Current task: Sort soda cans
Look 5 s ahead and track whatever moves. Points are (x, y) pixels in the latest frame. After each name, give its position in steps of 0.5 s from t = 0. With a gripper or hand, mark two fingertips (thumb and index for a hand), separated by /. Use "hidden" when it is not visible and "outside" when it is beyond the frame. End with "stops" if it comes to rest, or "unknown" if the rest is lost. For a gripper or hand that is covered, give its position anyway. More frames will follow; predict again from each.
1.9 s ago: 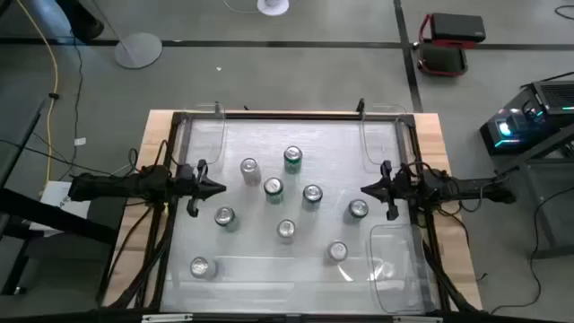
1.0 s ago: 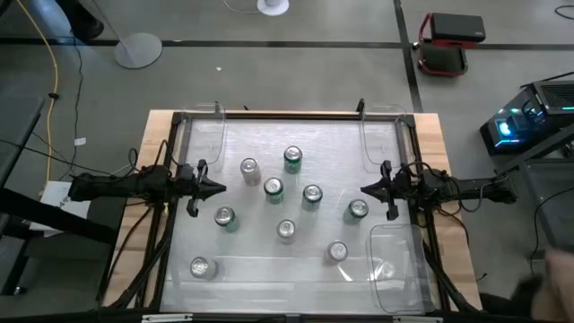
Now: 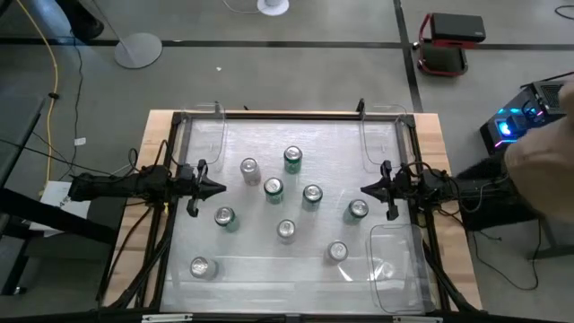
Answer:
silver soda can: (250, 171) (250, 171) (250, 171) (250, 171) (250, 171) (250, 171) (250, 171) (250, 171) (247, 161) (211, 131) (211, 140)
robot's left gripper: (226, 189)/(226, 189) (225, 168)/(225, 170) (252, 143)/(255, 159) (247, 147)/(251, 166) (253, 152)/(258, 169) (248, 147)/(253, 166) (249, 155)/(251, 174) (250, 161)/(251, 178) (246, 153)/(247, 170) (202, 119)/(213, 133) (195, 137)/(208, 145)

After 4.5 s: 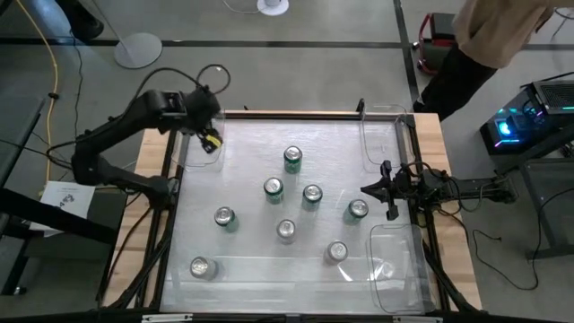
silver soda can: (211, 131) (211, 140) (211, 148) (211, 156) stops
human hand: outside outside outside (507, 105)/(516, 110) outside outside outside outside outside (556, 99)/(562, 106) outside
robot's left gripper: (202, 119)/(213, 133) (195, 137)/(208, 145) (200, 147)/(213, 153) (201, 148)/(216, 154) (201, 151)/(217, 158) (204, 140)/(219, 149) (223, 116)/(233, 131) (236, 126)/(243, 140) (244, 137)/(247, 157) (244, 139)/(247, 159) (247, 151)/(248, 172)
robot's right gripper: (360, 189)/(360, 189) (360, 189)/(360, 189) (360, 189)/(360, 189) (360, 189)/(360, 189) (360, 189)/(360, 189) (360, 189)/(360, 189) (360, 189)/(360, 189) (361, 189)/(361, 189) (388, 174)/(388, 174) (378, 185)/(378, 185) (344, 178)/(343, 175)

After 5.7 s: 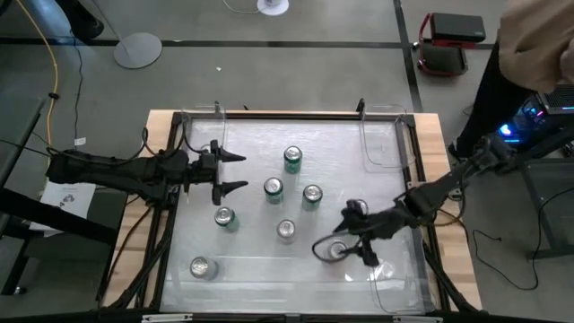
silver soda can: (335, 253) (335, 253) (335, 253) (335, 253) (335, 253) (335, 253) (335, 253) (335, 253) (335, 253) (326, 244) (297, 258)
human hand: outside (543, 85)/(548, 91) (542, 85)/(547, 91) outside outside outside (535, 146)/(543, 153) (542, 167)/(555, 170) outside outside outside
robot's right gripper: (338, 254)/(333, 235) (335, 265)/(330, 245) (335, 261)/(330, 242) (332, 259)/(327, 240) (333, 262)/(327, 243) (337, 258)/(333, 239) (338, 258)/(333, 239) (340, 261)/(334, 240) (338, 258)/(333, 238) (323, 249)/(321, 230) (295, 264)/(291, 242)

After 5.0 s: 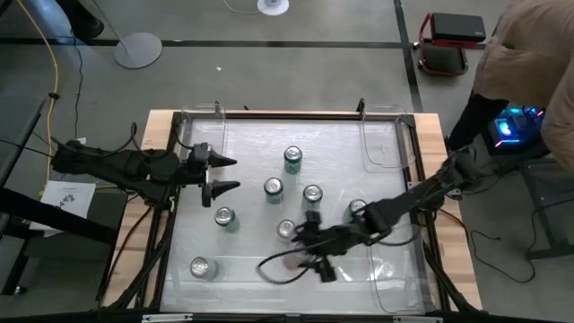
silver soda can: (297, 258) (252, 242) stops
robot's left gripper: (237, 163)/(241, 182) (231, 172)/(239, 190) (226, 184)/(234, 202) (224, 188)/(232, 205) (224, 188)/(232, 205) (224, 190)/(232, 206) (224, 190)/(232, 207) (229, 182)/(236, 200) (238, 192)/(247, 215) (251, 229)/(251, 254) (250, 226)/(259, 247)
robot's right gripper: (295, 264)/(291, 242) (254, 256)/(250, 236) (252, 255)/(248, 235) (247, 250)/(244, 230) (246, 252)/(241, 232) (248, 255)/(242, 235) (247, 251)/(244, 230) (243, 252)/(239, 228) (287, 223)/(289, 199) (319, 227)/(326, 203) (320, 232)/(327, 209)

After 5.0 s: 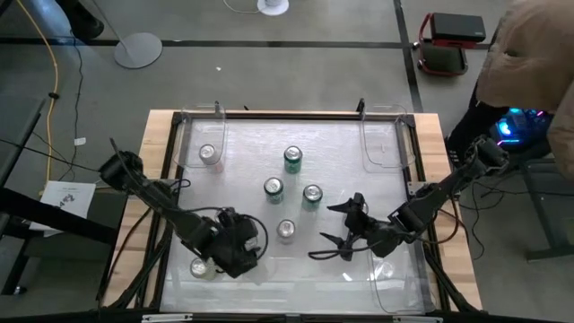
silver soda can: (250, 244) (250, 244) (250, 244) (249, 242) hidden hidden (193, 131) (192, 139) (192, 148) (193, 153) (192, 157)
robot's left gripper: (250, 226)/(259, 247) (244, 229)/(254, 249) (246, 233)/(256, 251) (257, 230)/(262, 249) (227, 157)/(231, 176) (206, 123)/(211, 142) (191, 111)/(199, 128) (179, 140)/(184, 156) (186, 144)/(191, 158) (188, 147)/(193, 162) (188, 154)/(192, 169)

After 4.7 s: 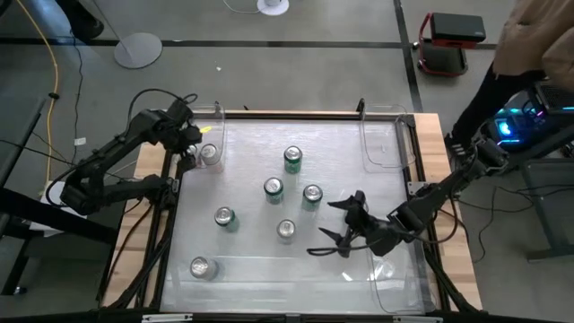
green soda can: (356, 213) (356, 213) (356, 213) (356, 213) (356, 213) (357, 214) (357, 217) (358, 220) (390, 254) (410, 275) (411, 277)
robot's left gripper: (188, 150)/(193, 164) (187, 154)/(192, 168) (183, 150)/(189, 166) (188, 120)/(198, 136) (215, 123)/(220, 142) (248, 148)/(251, 168) (261, 169)/(264, 190) (274, 188)/(277, 208) (276, 193)/(279, 213) (276, 192)/(279, 212) (275, 186)/(279, 206)
robot's right gripper: (319, 228)/(327, 205) (318, 226)/(326, 204) (318, 226)/(326, 203) (327, 217)/(335, 192) (357, 211)/(366, 190) (352, 216)/(361, 196) (350, 218)/(357, 200) (350, 213)/(357, 197) (393, 261)/(397, 242) (411, 294)/(417, 277) (411, 292)/(417, 275)

